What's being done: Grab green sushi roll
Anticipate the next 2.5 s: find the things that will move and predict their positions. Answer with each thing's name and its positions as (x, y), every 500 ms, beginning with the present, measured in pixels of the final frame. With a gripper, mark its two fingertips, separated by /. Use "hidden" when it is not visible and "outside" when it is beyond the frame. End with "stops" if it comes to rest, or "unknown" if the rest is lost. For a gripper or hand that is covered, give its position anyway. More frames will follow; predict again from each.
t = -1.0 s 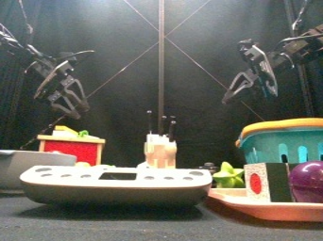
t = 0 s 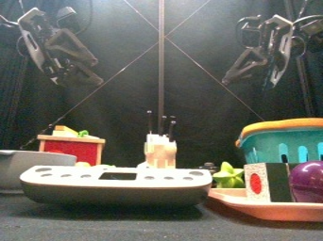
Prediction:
robot's left gripper: (97, 76)/(86, 52) (93, 75)/(75, 56) (95, 87)/(84, 74) (91, 93)/(79, 80) (89, 95)/(77, 82) (88, 96)/(76, 83)
robot's right gripper: (228, 75)/(228, 81) (248, 65)/(246, 73) (280, 77)/(265, 103) (283, 88)/(263, 111) (314, 107)/(282, 130) outside/(288, 151)

